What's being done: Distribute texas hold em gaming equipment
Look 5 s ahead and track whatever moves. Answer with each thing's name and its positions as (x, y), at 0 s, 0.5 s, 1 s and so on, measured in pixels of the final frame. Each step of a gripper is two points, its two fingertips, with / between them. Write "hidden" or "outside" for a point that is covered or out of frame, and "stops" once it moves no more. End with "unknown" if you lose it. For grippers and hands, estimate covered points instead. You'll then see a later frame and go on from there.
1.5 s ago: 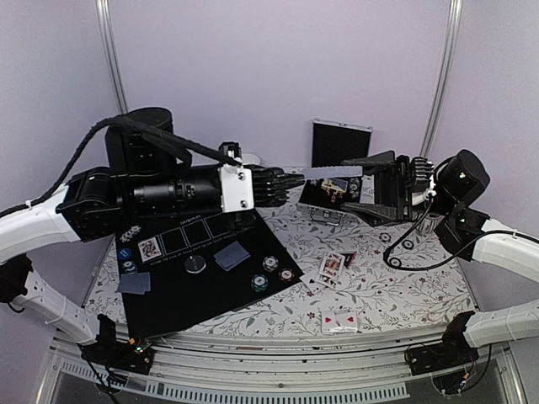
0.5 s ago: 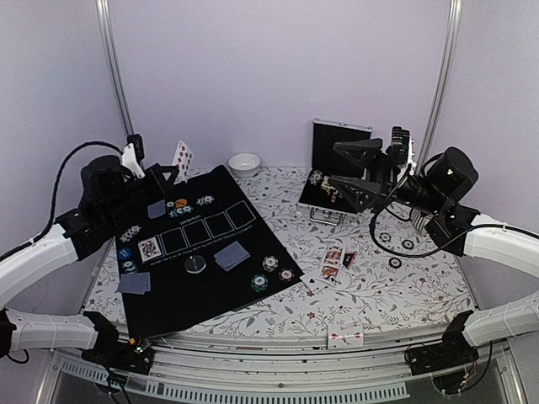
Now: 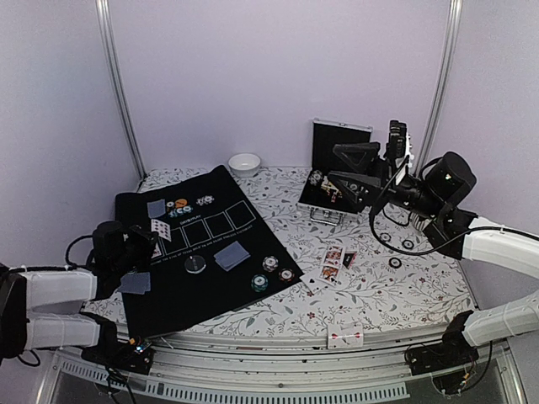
diamonds playing card: (160, 230) (164, 234) (168, 239) (173, 243) (173, 243) (173, 243) hidden hidden hidden hidden hidden
robot's left gripper: (156, 233)/(156, 233) (161, 234)/(161, 234) (165, 243)/(165, 243) (170, 252)/(169, 245) (173, 253)/(171, 228) (218, 182)/(229, 168) (281, 259)/(302, 255) (298, 283)/(319, 276) (301, 292)/(323, 284) (310, 290)/(330, 280) (315, 282)/(330, 274)
robot's right gripper: (330, 173)/(335, 149) (327, 181)/(332, 156) (327, 181)/(332, 156) (328, 180)/(334, 154) (330, 181)/(336, 154) (332, 172)/(348, 168) (330, 228)/(343, 225) (326, 242)/(336, 238) (327, 245)/(336, 240) (326, 255)/(336, 250) (327, 258)/(335, 255)

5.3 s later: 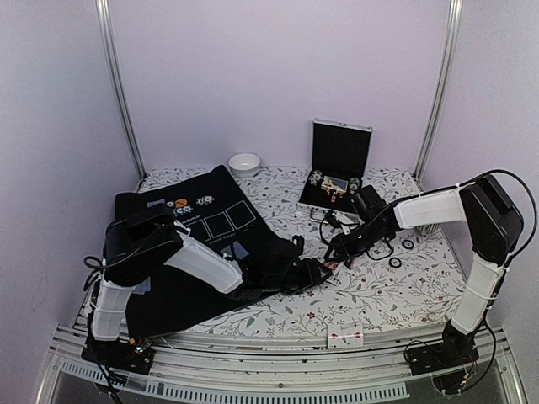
fan of blue-backed cards: (334, 266) (332, 266) (347, 208) (325, 239) (322, 229) (322, 229) (319, 231) (314, 234) stops
black-suit playing card: (333, 264) (330, 263) (347, 207) (325, 238) (322, 228) (321, 228) (318, 230) (312, 233) stops
robot's left gripper: (319, 278)/(330, 272) (325, 272)/(325, 272) (338, 226)/(338, 226) (308, 245)/(308, 245) (305, 234)/(305, 234) (301, 230)/(300, 235) (259, 184)/(274, 206) (288, 223)/(293, 230) (281, 217)/(289, 225) (281, 232)/(288, 246) (283, 228)/(287, 234)
robot's right gripper: (325, 259)/(333, 257) (327, 251)/(335, 250) (361, 175)/(370, 174) (363, 172)/(371, 170) (328, 227)/(332, 224) (323, 230)/(323, 230) (323, 234)/(323, 234) (318, 234)/(318, 234) stops

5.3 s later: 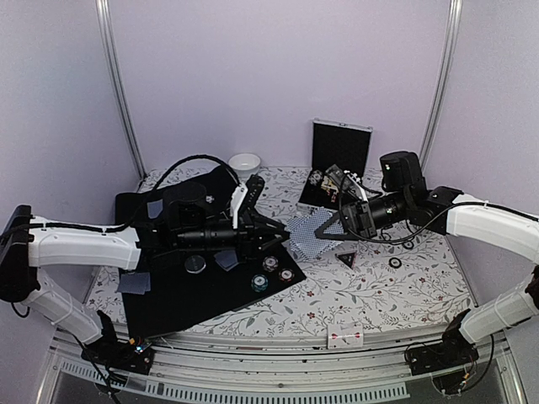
robot's left gripper: (284, 227)/(288, 234) (284, 226)/(289, 235) (282, 226)/(287, 236) (281, 224)/(286, 235) (288, 213)/(296, 222) (295, 217)/(310, 228) (280, 213)/(288, 221) (286, 239)/(290, 246) (289, 241)/(295, 246) (286, 241)/(293, 246) (299, 237)/(303, 240)

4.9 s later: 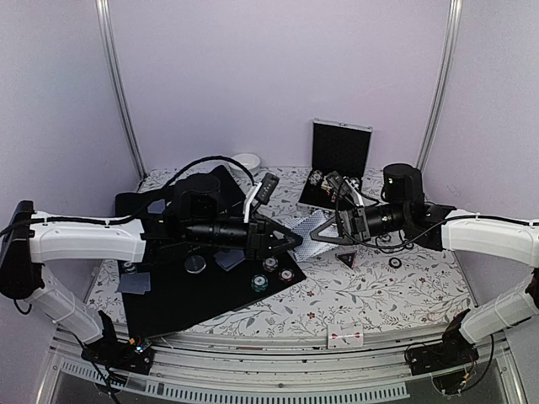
fan of blue-backed cards: (309, 236) (312, 240) (317, 274) (322, 295) (324, 295) (324, 287) (325, 281) (326, 278) (327, 274) stops
black-suit playing card: (307, 235) (311, 239) (313, 271) (313, 285) (310, 263) (289, 229) (247, 209) (221, 219) (195, 229) stops
robot's left gripper: (296, 236)/(301, 240) (303, 242)/(303, 242) (305, 285)/(305, 285) (304, 286)/(304, 286) (302, 268)/(302, 268) (283, 235)/(283, 235) (227, 203)/(227, 203) (181, 231)/(181, 231) (189, 228)/(189, 228) (198, 230)/(200, 232) (197, 235)/(198, 237)
robot's right gripper: (311, 237)/(311, 237) (312, 242)/(312, 242) (319, 292)/(320, 293) (323, 298)/(324, 299) (327, 297)/(327, 297) (328, 289)/(328, 289) (329, 281)/(329, 281) (330, 275)/(330, 275) stops

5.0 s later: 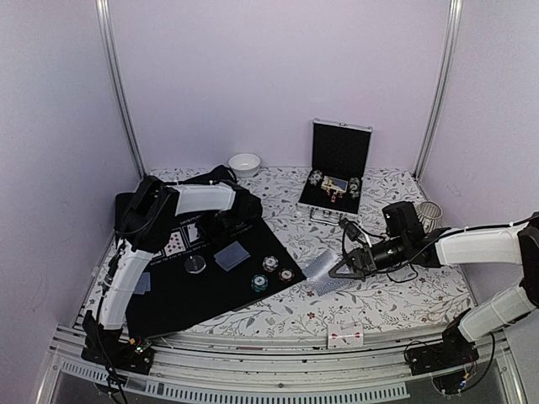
fan of blue-backed cards: (327, 273) (327, 271) (343, 260) (369, 243) (363, 246) (341, 256) (361, 232) (378, 213) (386, 207) (387, 212) (386, 212)
black and red triangular marker: hidden hidden hidden (347, 259) (340, 264) (318, 276) stops
robot's left gripper: (197, 235)/(198, 237) (192, 230)/(199, 238) (210, 217)/(227, 229) (273, 217)/(297, 233) (317, 244)/(342, 259) (304, 241)/(328, 259) (319, 258)/(341, 279) (319, 250)/(345, 269) (315, 253)/(342, 273) (316, 267)/(337, 282) (310, 270)/(332, 287)
robot's right gripper: (331, 274)/(331, 274) (331, 273)/(331, 273) (340, 262)/(340, 262) (376, 242)/(376, 242) (367, 248)/(367, 248) (341, 258)/(341, 258) (361, 235)/(361, 235) (380, 199)/(380, 199) (387, 210)/(387, 210) (389, 215)/(389, 215) (388, 216)/(388, 216)

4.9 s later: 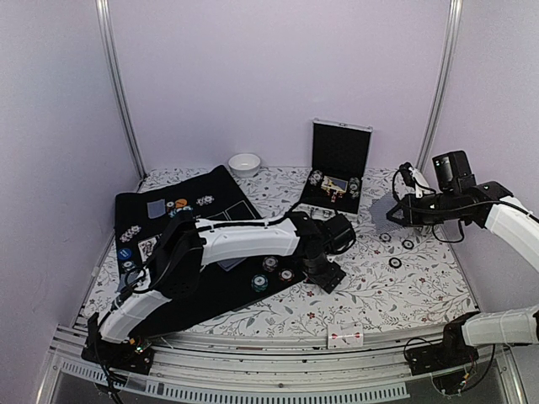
fan of blue-backed cards: (387, 212) (386, 213) (385, 213) (386, 212) (385, 209) (384, 207) (375, 206) (351, 203) (327, 203) (307, 214) (303, 215)
black and red triangular marker: (316, 278) (316, 278) (315, 278) hidden hidden hidden (203, 290) stops
robot's left gripper: (310, 270)/(333, 287) (311, 272)/(331, 288) (312, 275)/(328, 287) (313, 272)/(328, 285) (249, 252)/(269, 264) (182, 294)/(202, 301) (195, 281)/(215, 288) (198, 265)/(229, 276) (253, 214)/(263, 222) (277, 210)/(279, 219) (282, 220)/(283, 223)
robot's right gripper: (389, 216)/(389, 216) (388, 216)/(388, 216) (387, 216)/(387, 216) (387, 216)/(387, 216) (388, 212)/(388, 212) (386, 209)/(386, 209) (385, 207)/(386, 207) (373, 201)/(374, 201) (327, 208)/(327, 208) (307, 221)/(307, 221) (305, 217)/(305, 217)

